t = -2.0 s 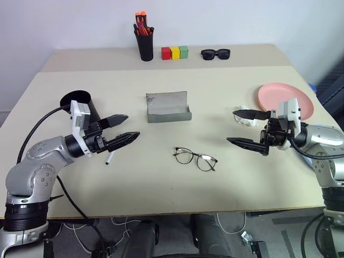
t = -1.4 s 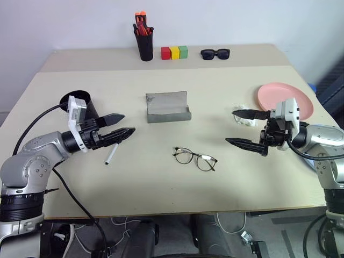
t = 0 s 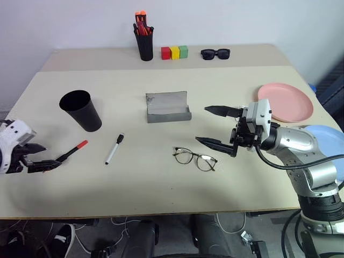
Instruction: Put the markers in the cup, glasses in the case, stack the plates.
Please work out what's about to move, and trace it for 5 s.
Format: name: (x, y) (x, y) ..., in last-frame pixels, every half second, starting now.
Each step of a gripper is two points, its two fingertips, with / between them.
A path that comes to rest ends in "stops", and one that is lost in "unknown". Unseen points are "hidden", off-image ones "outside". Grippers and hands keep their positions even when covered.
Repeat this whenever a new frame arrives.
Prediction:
red and black marker: (65, 156) (65, 156) (69, 157) (84, 127) (73, 63) (50, 49) (64, 71) (88, 104) (84, 106) stops
left gripper: (47, 149)/(62, 163) (53, 156)/(66, 170) (64, 161)/(67, 163) (81, 133)/(83, 136) (75, 76)/(77, 80) (58, 62)/(61, 64) (70, 83)/(74, 85) (64, 82)/(81, 86) (74, 81)/(93, 88) (120, 114)/(140, 121) (125, 123)/(138, 128)
right gripper: (204, 108)/(195, 138) (208, 109)/(198, 138) (209, 109)/(199, 138) (208, 108)/(199, 137) (207, 105)/(199, 134) (206, 104)/(198, 133) (207, 104)/(198, 133) (207, 105)/(199, 134) (207, 105)/(199, 135) (212, 105)/(203, 134) (212, 106)/(204, 135)

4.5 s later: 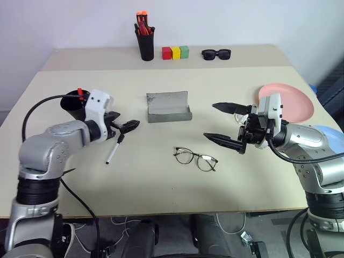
white marker with black cap: (114, 149) (117, 150) (119, 151) (131, 146) (83, 80) (56, 68) (60, 89) hidden (84, 112) stops
left gripper: (120, 114)/(140, 121) (125, 123)/(138, 128) (129, 131)/(136, 135) (141, 131)/(144, 133) (85, 60)/(89, 62) (51, 44)/(56, 46) (51, 66)/(61, 67) (76, 61)/(100, 69) (149, 91)/(163, 108) (163, 104)/(173, 120) (170, 116)/(173, 119)
right gripper: (212, 105)/(203, 134) (212, 106)/(204, 135) (213, 107)/(204, 135) (213, 108)/(205, 135) (214, 108)/(205, 136) (212, 107)/(204, 135) (212, 108)/(203, 135) (212, 108)/(204, 135) (238, 102)/(225, 126) (239, 105)/(224, 130) (239, 104)/(224, 129)

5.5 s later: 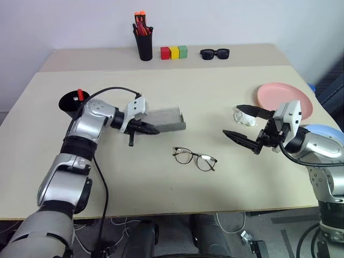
grey glasses case: (159, 121) (156, 132) (155, 132) stops
thin-framed eyeglasses: (195, 159) (195, 160) (195, 160) (195, 160) (195, 160) (195, 160) (196, 160) (197, 160) (188, 148) (176, 133) (147, 111)
left gripper: (157, 129)/(160, 132) (150, 144)/(152, 147) (156, 132)/(155, 153) (149, 132)/(150, 154) (144, 133)/(146, 156) (146, 130)/(148, 154) (142, 132)/(144, 157) (137, 135)/(138, 162) (135, 133)/(136, 159) (133, 129)/(135, 154) (111, 125)/(117, 147)
right gripper: (236, 106)/(223, 131) (235, 106)/(222, 131) (234, 108)/(221, 132) (206, 128)/(196, 153) (197, 147)/(190, 166) (197, 154)/(192, 162) (197, 155)/(194, 161) (198, 156)/(196, 160) (190, 142)/(188, 146) (179, 126)/(177, 130) (151, 106)/(149, 109)

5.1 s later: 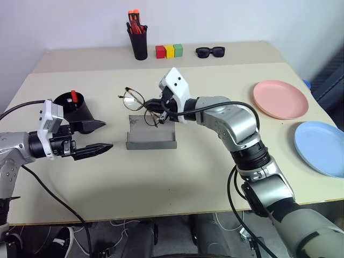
grey glasses case: (152, 133) (152, 133) (152, 133) (153, 134) (155, 133) (154, 134) (154, 137) (155, 141) stops
thin-framed eyeglasses: (141, 107) (152, 130) (154, 137) (153, 140) (155, 139) (154, 139) (154, 140) hidden hidden hidden hidden
blue plate: (325, 149) (325, 149) (325, 149) (325, 149) (325, 149) (325, 149) (325, 149) (327, 151) (329, 153) (329, 153) (330, 142)
left gripper: (106, 124)/(113, 145) (108, 123)/(117, 146) (112, 120)/(121, 143) (114, 115)/(122, 134) (122, 103)/(127, 111) (143, 91)/(146, 93) (147, 116)/(150, 118) (149, 118)/(153, 122) (156, 106)/(162, 114) (167, 91)/(171, 106) (168, 95)/(172, 113)
right gripper: (146, 102)/(144, 105) (154, 125)/(152, 127) (157, 127)/(152, 136) (167, 112)/(155, 130) (184, 91)/(171, 112) (195, 107)/(185, 132) (194, 105)/(183, 130) (199, 103)/(187, 127) (225, 110)/(212, 129) (290, 135)/(277, 146) (299, 137)/(297, 149)

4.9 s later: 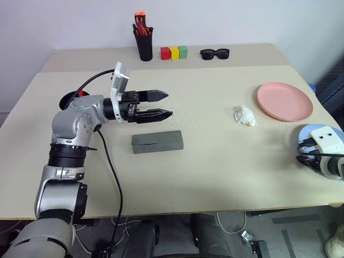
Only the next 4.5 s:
red and black marker: (83, 108) (83, 108) (82, 108) (77, 109) (77, 109) (77, 109) (74, 111) (75, 110) (80, 108) (84, 106)
blue plate: (329, 153) (333, 100) (294, 90) (280, 95) (281, 95) (280, 95) (277, 94) (278, 95) (283, 97) (288, 100)
crumpled white tissue: (245, 116) (245, 116) (244, 116) (240, 113) (240, 114) (244, 113) (264, 107) (273, 103) hidden (283, 109)
left gripper: (169, 95)/(173, 112) (163, 97)/(168, 114) (158, 96)/(165, 114) (156, 97)/(164, 115) (157, 98)/(164, 115) (155, 98)/(162, 116) (151, 96)/(159, 113) (148, 102)/(155, 121) (138, 125)/(146, 148) (129, 145)/(137, 168)
right gripper: (299, 145)/(296, 157) (298, 106)/(300, 113) (267, 93)/(265, 101) (269, 83)/(252, 97) (251, 102)/(236, 112) (249, 107)/(242, 110) (274, 87)/(262, 94) (261, 80)/(248, 94) (225, 108)/(217, 134) (227, 130)/(221, 156)

